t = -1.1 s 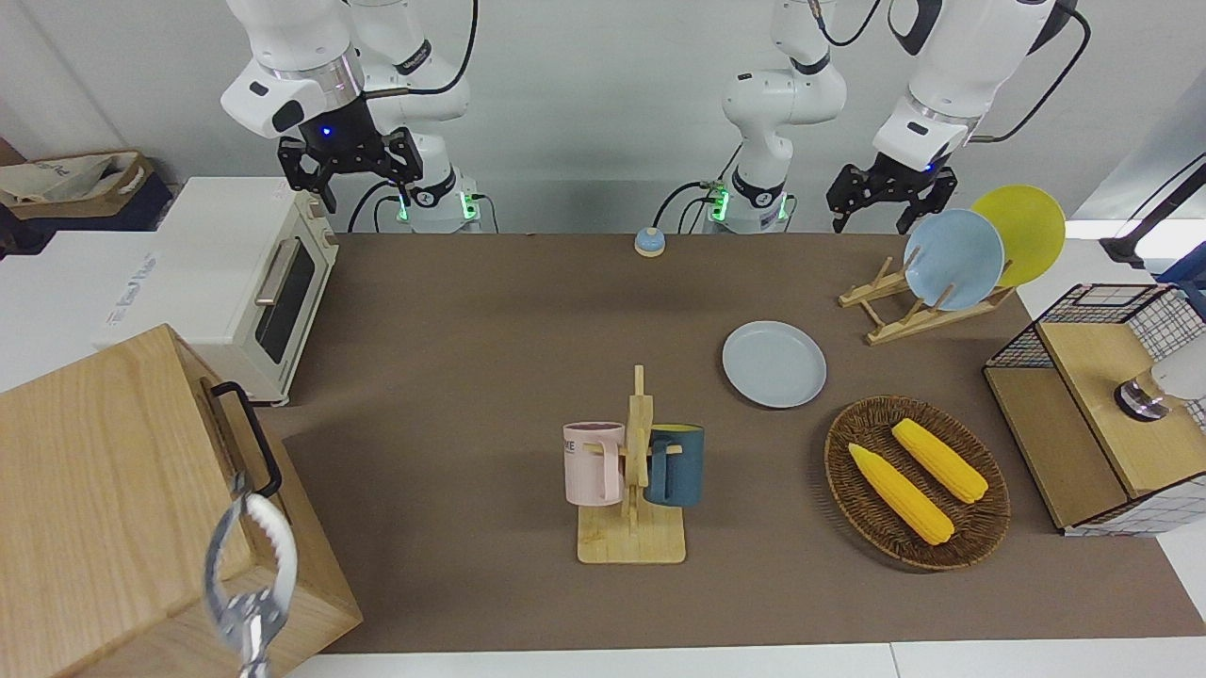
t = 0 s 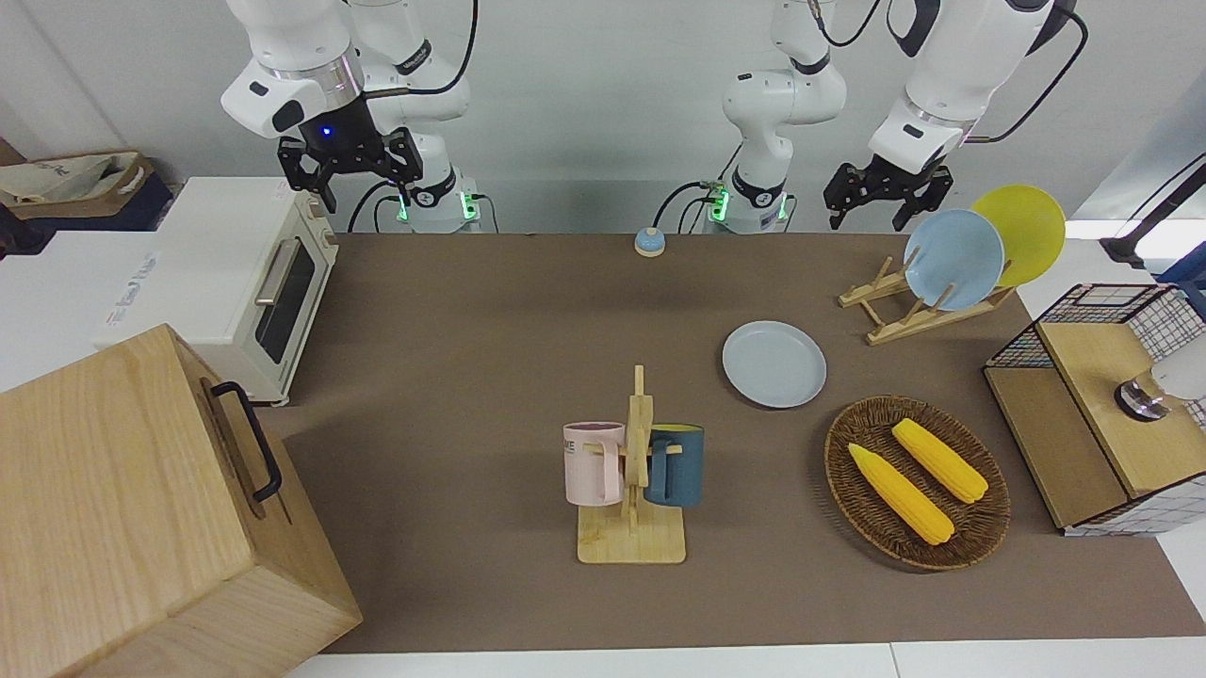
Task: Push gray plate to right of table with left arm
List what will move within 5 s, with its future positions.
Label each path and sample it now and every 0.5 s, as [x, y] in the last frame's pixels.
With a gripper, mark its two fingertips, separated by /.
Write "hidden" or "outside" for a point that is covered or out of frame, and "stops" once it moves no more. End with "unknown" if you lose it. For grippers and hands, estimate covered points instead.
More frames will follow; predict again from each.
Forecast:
gray plate: [774, 363] [774, 363] [774, 363] [774, 363] [774, 363] [774, 363] [774, 363] [774, 363] [772, 363] [759, 361] [712, 353]
robot's left gripper: [836, 225]/[894, 226] [835, 228]/[892, 228] [830, 239]/[886, 239] [823, 273]/[876, 271] [813, 308]/[863, 305] [802, 327]/[849, 323] [795, 338]/[840, 333] [788, 348]/[831, 344] [803, 353]/[816, 351] [806, 354]/[810, 353] [745, 349]/[747, 348]

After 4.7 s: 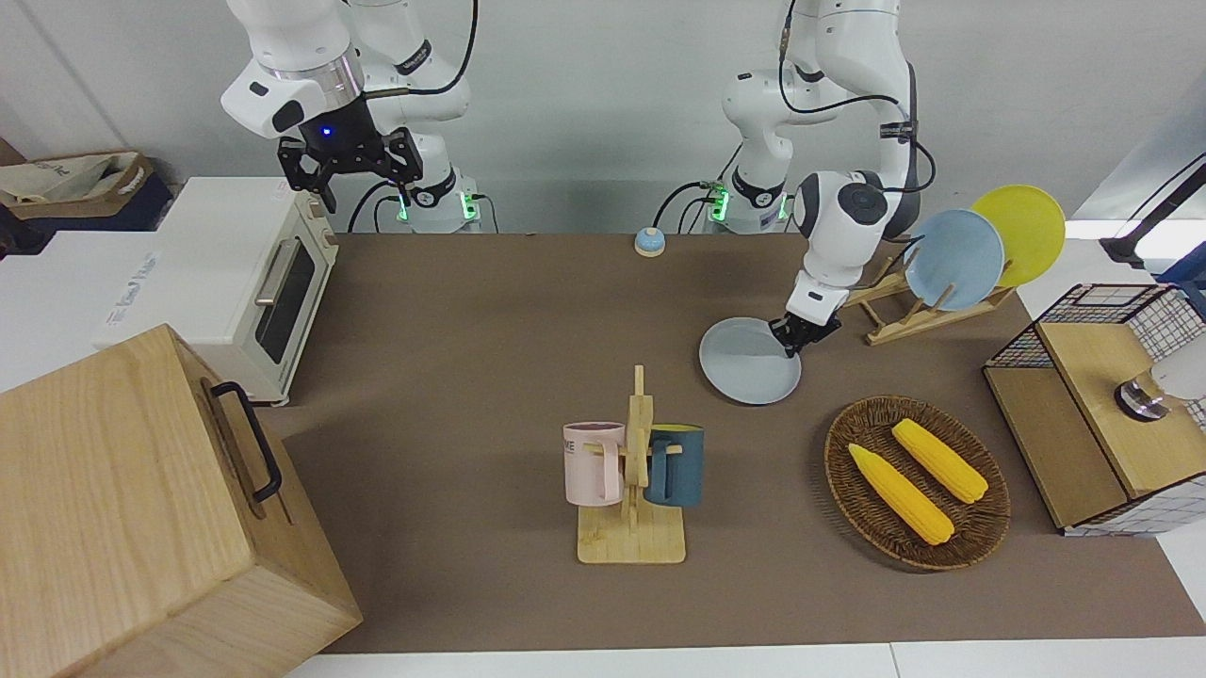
gray plate: [750, 360] [679, 348] [613, 337] [576, 337] [539, 337] [514, 337] stops
robot's left gripper: [785, 354]/[787, 353] [703, 339]/[705, 338] [646, 320]/[648, 319] [587, 317]/[588, 316] [553, 319]/[555, 318] [548, 323]/[568, 312] [557, 318]/[600, 302] [639, 305]/[689, 291] [765, 305]/[821, 293] [868, 298]/[928, 295] [863, 298]/[923, 297]

